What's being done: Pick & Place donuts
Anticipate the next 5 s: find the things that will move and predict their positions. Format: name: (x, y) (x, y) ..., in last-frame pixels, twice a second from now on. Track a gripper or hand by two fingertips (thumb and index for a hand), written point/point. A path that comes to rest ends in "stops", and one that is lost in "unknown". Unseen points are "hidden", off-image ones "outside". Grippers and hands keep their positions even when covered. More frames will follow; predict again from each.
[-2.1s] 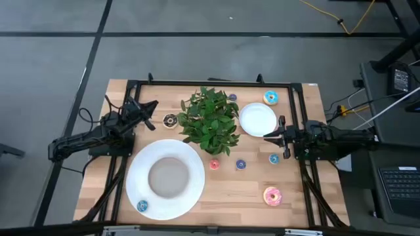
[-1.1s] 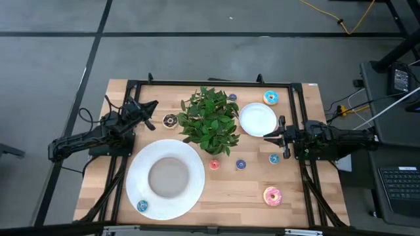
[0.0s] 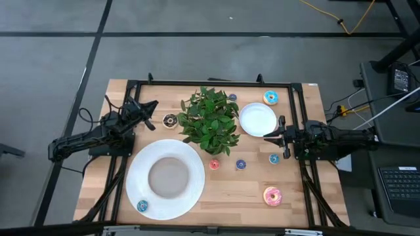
robot's left gripper: (158, 101)/(158, 102) (158, 101)/(158, 102) (158, 101)/(158, 102) (156, 100)/(158, 103) (151, 94)/(153, 99) (153, 87)/(156, 93) (160, 95)/(162, 101) (166, 112)/(167, 117) (166, 131)/(166, 135) (163, 145)/(164, 149) (155, 154)/(156, 160)

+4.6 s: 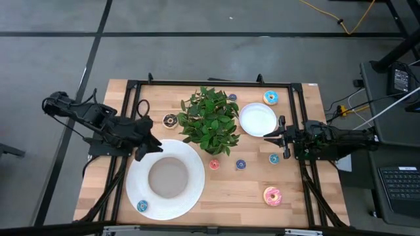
robot's left gripper: (162, 145)/(163, 150) (151, 157)/(153, 163) (146, 163)/(148, 170) (139, 168)/(142, 175) (136, 181)/(139, 187) (138, 193)/(142, 199) (135, 198)/(140, 203) (137, 202)/(142, 207) (140, 205)/(142, 207) (141, 205)/(141, 206) (143, 202)/(143, 202)

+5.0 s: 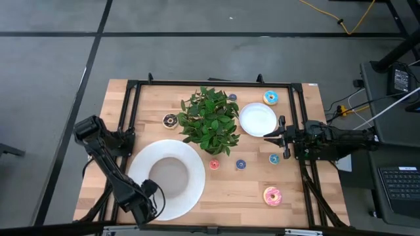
small blue donut: hidden hidden hidden hidden hidden (152, 157) (157, 142) (168, 124) (175, 115) (184, 104) (196, 92)
human hand: outside outside outside outside outside outside outside outside outside (163, 233)/(170, 224) (176, 233)/(180, 224)
robot's left gripper: (143, 202)/(143, 202) (146, 192)/(146, 192) (150, 180)/(150, 180) (154, 175)/(154, 175) (157, 173)/(157, 173) (151, 156)/(151, 156) (153, 139)/(153, 139) (160, 124)/(160, 124) (171, 113)/(171, 113) (180, 104)/(180, 104) (198, 91)/(198, 91)

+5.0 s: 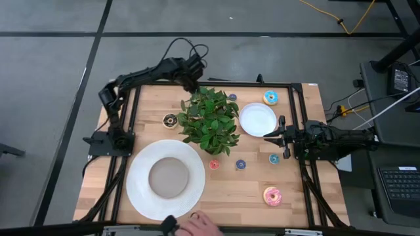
small blue donut: (196, 92) (207, 91) (213, 92) (216, 93) (216, 94) (215, 94) (217, 91) (220, 89) (220, 87) (219, 85) (217, 82)
human hand: (176, 233)/(180, 224) (192, 233)/(198, 225) outside outside outside outside outside outside outside outside outside
robot's left gripper: (198, 91)/(198, 91) (211, 91)/(211, 91) (217, 91)/(217, 91) (216, 92)/(216, 92) (214, 95)/(214, 95) (213, 96)/(213, 96) (216, 92)/(216, 92) (218, 88)/(218, 88) (217, 88)/(217, 88) (216, 85)/(216, 85) (212, 79)/(212, 79)
robot's right gripper: (264, 139)/(263, 137) (264, 139)/(263, 137) (264, 139)/(263, 137) (264, 139)/(263, 137) (264, 139)/(263, 137) (268, 132)/(268, 130) (278, 118)/(278, 114) (278, 94)/(282, 88) (271, 69)/(277, 65) (251, 57)/(256, 57) (232, 63)/(236, 62)

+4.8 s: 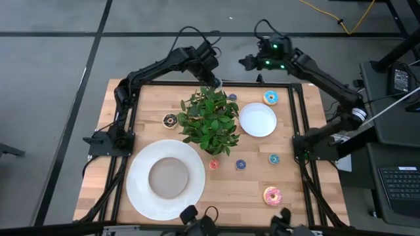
robot's right gripper: (238, 61)/(243, 60) (228, 67)/(232, 66) (217, 75)/(221, 74) (216, 75)/(220, 73) (215, 73)/(219, 72) (218, 76)/(221, 74) (218, 77)/(221, 76) (217, 78)/(220, 77) (218, 78)/(220, 77) stops

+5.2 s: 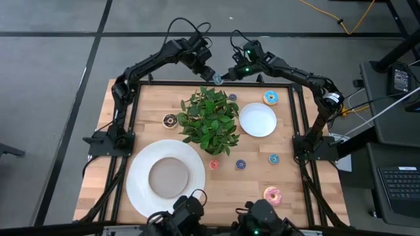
small blue donut: (218, 79) (224, 87) (233, 94) (241, 101) (247, 107) (247, 110) (246, 114) (245, 117) stops
robot's right gripper: (222, 77)/(222, 77) (228, 86)/(228, 86) (240, 98)/(240, 98) (248, 102)/(248, 102) (252, 106)/(252, 106) (253, 111)/(253, 112) (249, 113)/(249, 113) stops

